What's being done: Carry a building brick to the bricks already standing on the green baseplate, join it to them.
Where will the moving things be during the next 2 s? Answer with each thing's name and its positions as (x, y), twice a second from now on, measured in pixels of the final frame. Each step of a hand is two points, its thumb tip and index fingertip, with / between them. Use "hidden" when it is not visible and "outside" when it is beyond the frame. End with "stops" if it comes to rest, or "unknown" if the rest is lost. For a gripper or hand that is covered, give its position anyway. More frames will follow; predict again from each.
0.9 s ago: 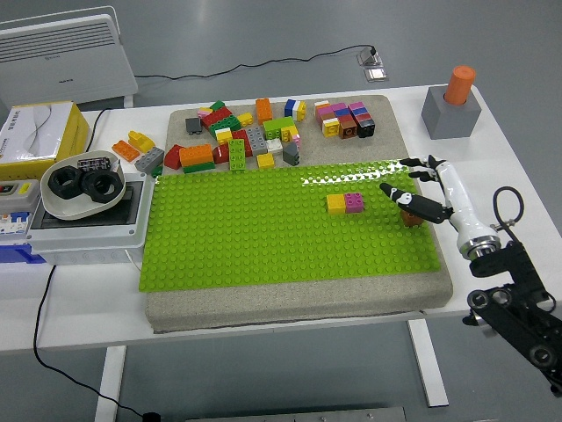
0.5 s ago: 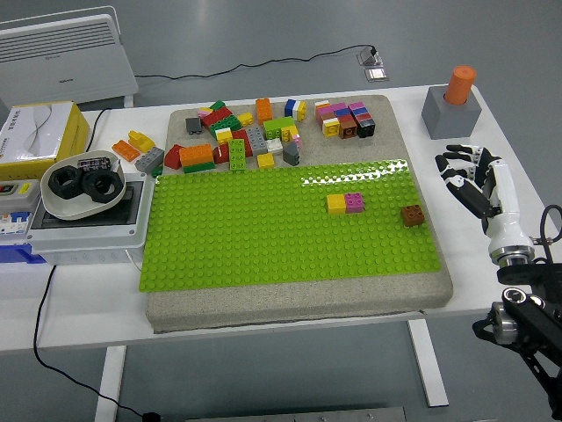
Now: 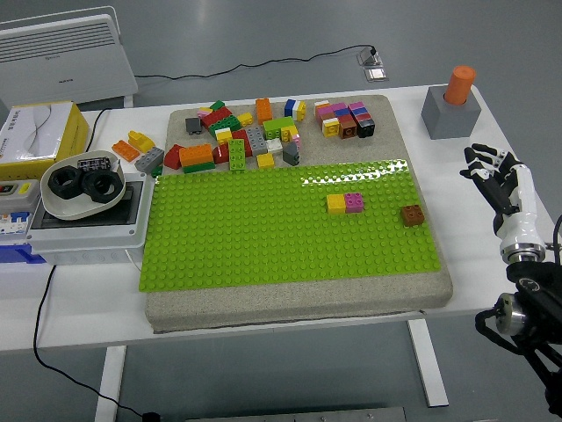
white and black robot hand: (461, 172)/(466, 149) (454, 179)/(459, 155) (450, 188)/(454, 164) (449, 193)/(454, 169) (449, 193)/(454, 170)

